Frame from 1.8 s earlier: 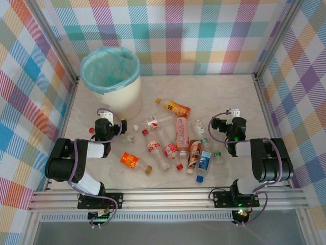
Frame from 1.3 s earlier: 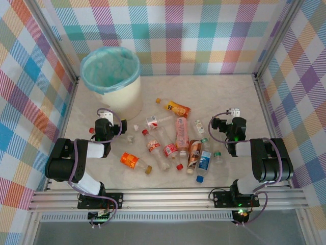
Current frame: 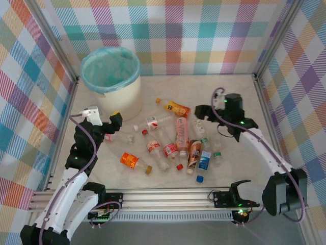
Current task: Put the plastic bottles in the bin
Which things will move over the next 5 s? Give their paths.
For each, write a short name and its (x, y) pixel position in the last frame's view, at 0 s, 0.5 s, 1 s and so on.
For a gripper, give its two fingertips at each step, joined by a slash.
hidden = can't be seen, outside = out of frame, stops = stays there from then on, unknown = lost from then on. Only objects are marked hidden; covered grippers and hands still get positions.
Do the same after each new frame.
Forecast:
clear bottle with orange-red label and red cap: (155, 150) (155, 150) (155, 150) (154, 148) (152, 144) (149, 140) (148, 139) (147, 139) (145, 136) (134, 108) (118, 72)
clear cola bottle with red label and cap: (169, 148) (169, 148) (169, 147) (171, 147) (173, 146) stops
robot's left gripper: (100, 113)/(117, 112) (111, 120)/(128, 120) (109, 129)/(126, 124) (103, 129)/(121, 123) (100, 130)/(118, 122) (110, 116)/(127, 111) (129, 116)/(138, 113) (129, 115)/(136, 111) (129, 115)/(133, 113) (114, 77)/(119, 76) (84, 29)/(90, 26)
robot's right gripper: (196, 109)/(209, 111) (158, 135)/(167, 132) (152, 149)/(162, 144) (150, 157)/(161, 151) (152, 159)/(161, 153) (149, 148)/(157, 143) (145, 148)/(152, 142) (144, 148)/(151, 142) (144, 148)/(151, 141) (145, 137)/(158, 124) (150, 126)/(165, 112)

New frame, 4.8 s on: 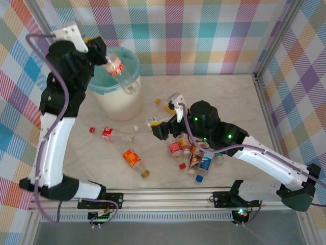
clear bottle with orange-red label and red cap: (119, 73) (116, 72) (114, 76) (113, 83) stops
clear bottle with red barcode label: (113, 135) (113, 135) (113, 135) (113, 135) (113, 135) (113, 135) (113, 135) (113, 135) (112, 134) (111, 131) (116, 122)
clear cola bottle with red label and cap: (174, 146) (174, 146) (174, 146) (174, 146) (173, 146) (169, 148) (164, 150) stops
bottle with orange label and gold cap: (133, 160) (133, 160) (133, 160) (133, 160) (133, 160) (133, 160) (134, 162) (133, 164) (133, 165) (133, 167) (134, 169)
robot's left gripper: (92, 39)/(98, 38) (90, 38)/(95, 36) (105, 56)/(111, 54) (103, 57)/(114, 54) (88, 73)/(101, 69) (92, 135)/(103, 128) (84, 143)/(95, 135) (86, 148)/(96, 139) (77, 139)/(88, 130) (64, 118)/(80, 107) (80, 112)/(94, 103)
robot's right gripper: (151, 124)/(167, 110) (147, 130)/(162, 116) (148, 135)/(162, 121) (149, 137)/(163, 123) (137, 142)/(146, 130) (125, 143)/(134, 129) (125, 146)/(133, 134) (126, 145)/(131, 136) (126, 144)/(130, 135) (127, 143)/(131, 134) (131, 137)/(135, 128)

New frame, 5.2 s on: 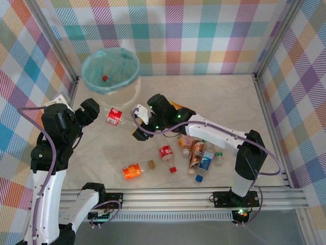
clear bottle with red barcode label: (119, 118) (122, 118) (122, 118) (112, 81) (112, 72) (112, 82) (111, 87) stops
robot's left gripper: (79, 111)/(92, 102) (90, 107)/(99, 99) (97, 104)/(100, 100) (79, 58)/(84, 54) (94, 46)/(100, 44) (102, 61)/(114, 58) (97, 53)/(111, 49) (109, 88)/(123, 87) (116, 121)/(129, 120) (110, 123)/(124, 121) (111, 113)/(127, 110)
robot's right gripper: (134, 134)/(138, 125) (136, 134)/(141, 126) (135, 136)/(140, 126) (138, 129)/(149, 114) (145, 131)/(158, 116) (147, 135)/(159, 120) (149, 138)/(161, 123) (158, 135)/(170, 123) (158, 148)/(171, 140) (157, 150)/(168, 145) (158, 145)/(166, 141)

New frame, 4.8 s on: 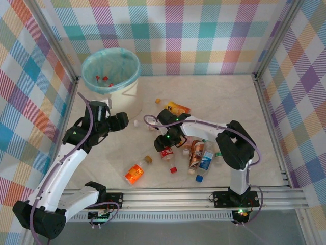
clear cola bottle with red label and cap: (165, 149) (161, 139) (155, 134) (141, 107) (126, 80) (116, 61) (118, 70) (117, 83) (116, 86) stops
robot's left gripper: (111, 120)/(125, 117) (125, 111)/(138, 107) (139, 110)/(150, 107) (146, 110)/(155, 108) (121, 64)/(132, 61) (92, 34)/(106, 31) (99, 45)/(111, 43) (109, 73)/(125, 72) (97, 57)/(116, 54) (103, 64)/(121, 61) (130, 102)/(145, 103)
robot's right gripper: (158, 149)/(167, 145) (154, 137)/(161, 132) (148, 132)/(153, 127) (149, 133)/(156, 126) (153, 120)/(167, 108) (149, 108)/(164, 96) (134, 100)/(148, 88) (139, 110)/(153, 99) (138, 110)/(152, 100) (142, 117)/(154, 104) (157, 122)/(166, 107)

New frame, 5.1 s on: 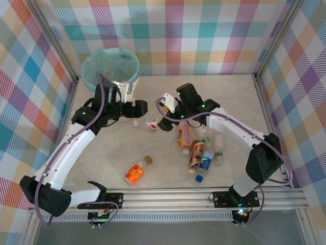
robot's left gripper: (131, 104)/(146, 105) (130, 119)/(145, 118) (121, 119)/(137, 117) (114, 117)/(132, 114) (106, 105)/(124, 101) (114, 91)/(132, 87) (131, 81)/(146, 76) (135, 78)/(150, 73) (139, 79)/(153, 75) (126, 82)/(142, 78) (123, 87)/(140, 83)
robot's right gripper: (159, 123)/(167, 108) (162, 128)/(168, 114) (163, 132)/(168, 118) (164, 131)/(166, 121) (165, 123)/(169, 113) (170, 126)/(174, 116) (170, 120)/(176, 110) (170, 117)/(176, 107) (166, 116)/(173, 103) (160, 125)/(168, 112) (162, 131)/(169, 121)

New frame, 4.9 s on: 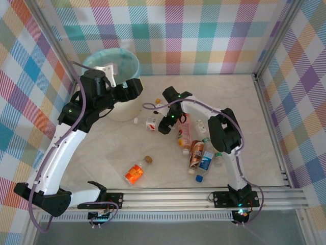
clear bottle with white cap: (155, 125) (155, 119) (160, 107) (159, 104) (158, 104) (157, 103) (155, 104) (154, 105) (143, 96) (126, 82) (113, 70)
robot's left gripper: (123, 87)/(139, 83) (123, 90)/(140, 86) (124, 88)/(141, 83) (131, 90)/(140, 87) (136, 88)/(141, 86) (136, 89)/(144, 85) (138, 90)/(148, 85) (140, 89)/(144, 87) (129, 66)/(134, 65) (86, 31)/(93, 28) (107, 56)/(112, 56)
robot's right gripper: (162, 131)/(169, 120) (165, 127)/(169, 120) (168, 119)/(174, 111) (164, 118)/(169, 110) (163, 118)/(168, 111) (164, 118)/(169, 111) (162, 120)/(167, 112) (161, 120)/(167, 111) (162, 112)/(173, 98) (167, 103)/(182, 90) (165, 105)/(179, 93)

